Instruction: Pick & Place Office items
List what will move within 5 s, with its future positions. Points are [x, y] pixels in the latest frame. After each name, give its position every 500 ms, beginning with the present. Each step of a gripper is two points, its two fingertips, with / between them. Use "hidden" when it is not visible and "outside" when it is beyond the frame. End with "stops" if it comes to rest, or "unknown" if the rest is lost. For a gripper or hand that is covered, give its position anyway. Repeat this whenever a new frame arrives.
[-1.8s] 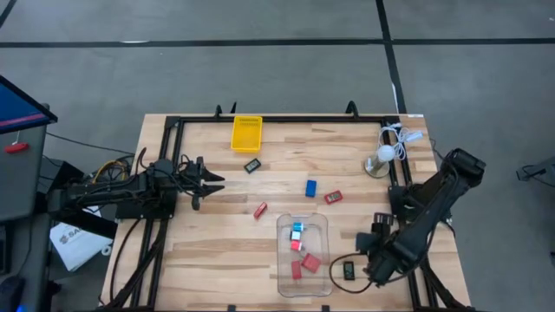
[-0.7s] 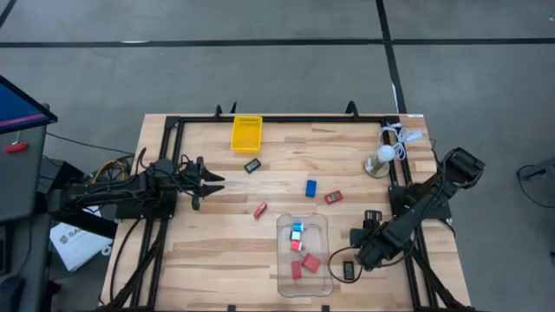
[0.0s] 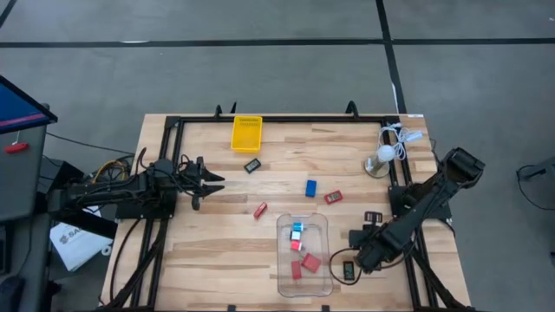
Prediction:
blue and white stamp: hidden hidden hidden [317, 249] hidden hidden hidden hidden hidden hidden [308, 239]
robot's right gripper: [364, 244]/[365, 236] [363, 247]/[363, 238] [348, 253]/[348, 243] [310, 252]/[311, 242] [300, 251]/[300, 242] [305, 248]/[305, 239] [312, 242]/[311, 234] [312, 243]/[311, 234] [312, 243]/[311, 233] [313, 240]/[313, 229] [317, 232]/[319, 220]

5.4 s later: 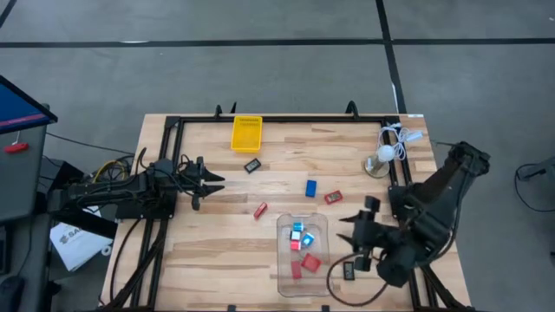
robot's right gripper: [337, 232]/[339, 219] [348, 235]/[356, 223] [358, 251]/[370, 244] [344, 256]/[356, 252] [352, 274]/[366, 273] [354, 283]/[369, 281] [353, 287]/[365, 278] [342, 292]/[351, 280] [345, 288]/[349, 279] [342, 289]/[343, 287] [342, 287]/[342, 287]

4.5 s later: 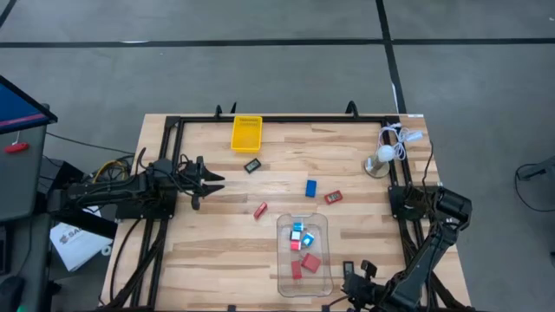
black stamp: [349, 270] [351, 262] [353, 255] [354, 250] stops
robot's right gripper: [342, 289]/[343, 287] [342, 287]/[342, 287] [347, 273]/[347, 273] [359, 257]/[359, 257] [358, 253]/[359, 252] [363, 248]/[376, 243] [357, 256]/[368, 251] [350, 252]/[365, 246] stops

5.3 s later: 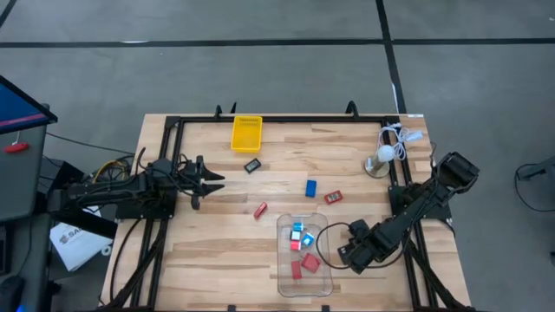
black stamp: [355, 246] [355, 246] [353, 242] [337, 250] [321, 253] hidden hidden hidden hidden [274, 163] [271, 156]
robot's right gripper: [352, 253]/[366, 248] [355, 250]/[362, 248] [354, 246]/[361, 243] [335, 264]/[342, 260] [325, 265]/[330, 259] [323, 253]/[328, 247] [316, 243]/[320, 236] [317, 246]/[321, 239] [306, 233]/[310, 226] [287, 185]/[291, 178] [273, 162]/[277, 158]

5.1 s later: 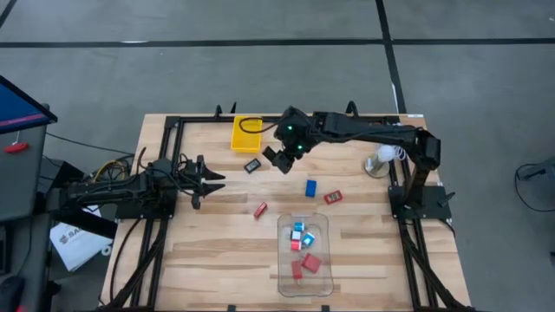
black stamp: [270, 154] [271, 174] [268, 195] [266, 196] [262, 193] [260, 197] [259, 198] [258, 197] stops
robot's left gripper: [226, 178]/[225, 185] [226, 178]/[225, 185] [224, 172]/[223, 178] [230, 180]/[229, 187] [252, 184]/[249, 204] [256, 185]/[251, 208] [260, 185]/[256, 209] [260, 184]/[257, 207] [260, 184]/[256, 208] [259, 186]/[256, 206] [259, 189]/[257, 203]
robot's right gripper: [274, 163]/[278, 158] [277, 182]/[280, 176] [275, 203]/[277, 196] [271, 204]/[273, 197] [269, 202]/[270, 194] [269, 205]/[270, 197] [264, 205]/[265, 197] [264, 205]/[265, 196] stops

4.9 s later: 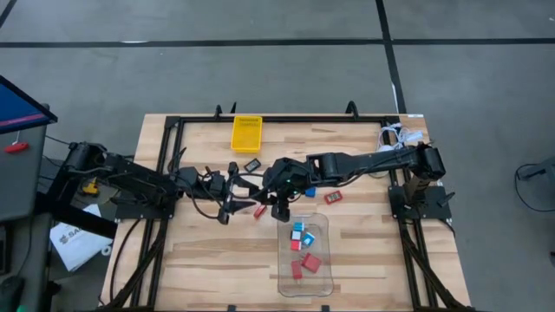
black stamp: [256, 194] [256, 194] [256, 195] [256, 188] [245, 168] [233, 141] [240, 127] hidden hidden hidden hidden
robot's left gripper: [259, 189]/[256, 203] [259, 191]/[257, 201] [259, 191]/[257, 201] [259, 186]/[258, 196] [243, 163]/[247, 170] [221, 126]/[228, 131] [239, 121]/[246, 125] [239, 117]/[245, 120] [244, 119]/[250, 122] [241, 119]/[248, 122] [242, 121]/[249, 126]
robot's right gripper: [263, 201]/[264, 193] [263, 201]/[264, 193] [260, 205]/[262, 193] [261, 207]/[264, 187] [275, 201]/[280, 181] [303, 194]/[310, 174] [310, 197]/[316, 176] stops

